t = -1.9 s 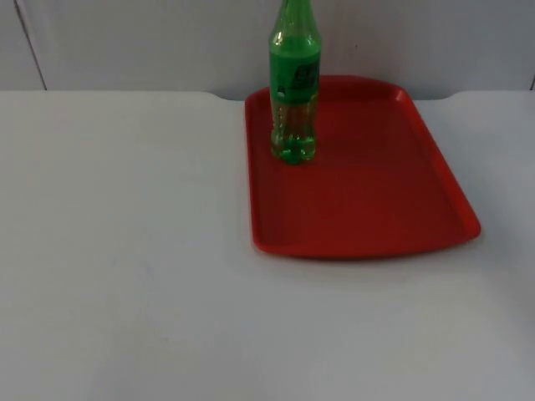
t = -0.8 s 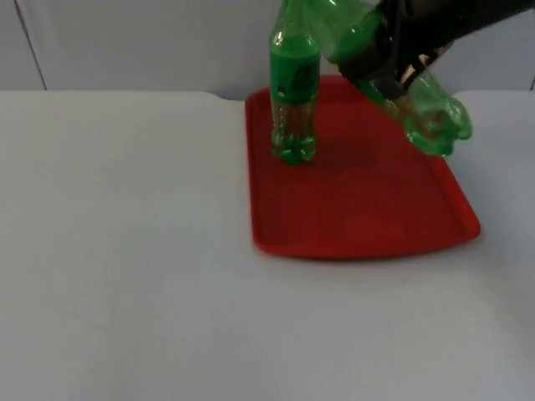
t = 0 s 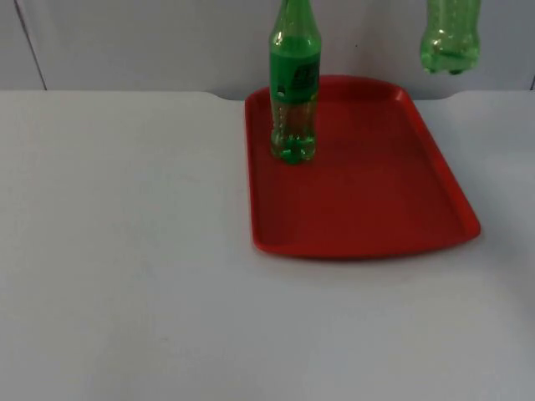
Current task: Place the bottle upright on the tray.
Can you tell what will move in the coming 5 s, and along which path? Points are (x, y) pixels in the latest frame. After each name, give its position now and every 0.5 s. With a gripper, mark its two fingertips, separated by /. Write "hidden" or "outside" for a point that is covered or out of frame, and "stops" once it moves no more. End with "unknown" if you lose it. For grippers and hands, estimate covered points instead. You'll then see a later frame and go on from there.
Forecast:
green plastic bottle with black cap: (451, 33) (381, 32) (371, 63) (360, 93) (355, 112) (359, 112) stops
black robot gripper: outside outside outside outside (329, 108)/(361, 87) (333, 119)/(369, 94) (345, 139)/(388, 110) (368, 173)/(426, 139) (392, 206)/(463, 167) (442, 213)/(503, 174) (497, 205)/(533, 167)

